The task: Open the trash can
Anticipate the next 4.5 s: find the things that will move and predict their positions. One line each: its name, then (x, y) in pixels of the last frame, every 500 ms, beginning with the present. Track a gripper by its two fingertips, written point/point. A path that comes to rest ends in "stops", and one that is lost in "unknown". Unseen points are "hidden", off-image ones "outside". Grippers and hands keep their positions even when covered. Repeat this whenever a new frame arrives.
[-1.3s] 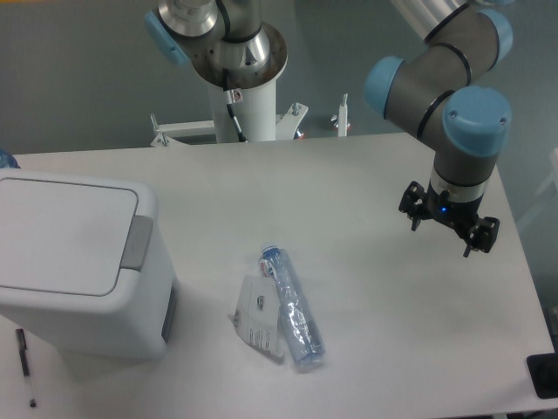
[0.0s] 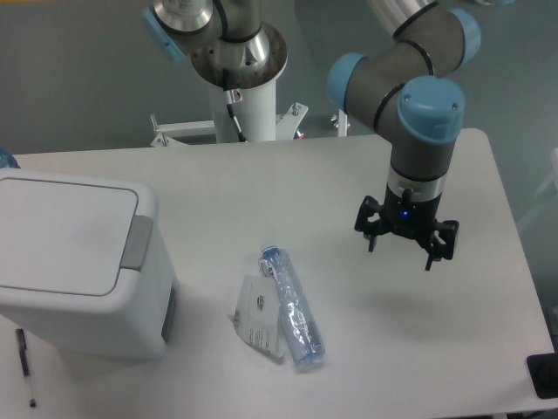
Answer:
white trash can lid: (61, 236) (61, 236) (61, 236) (61, 236) (61, 236) (61, 236) (30, 214) (5, 198) stops
gripper: (427, 264)/(375, 248) (365, 291)/(301, 276) (255, 285)/(183, 263) (226, 268)/(160, 246) (208, 265)/(145, 242) (203, 267)/(141, 245) (204, 269)/(141, 246) (204, 269)/(141, 247) (232, 271)/(167, 250) (366, 282)/(305, 268)

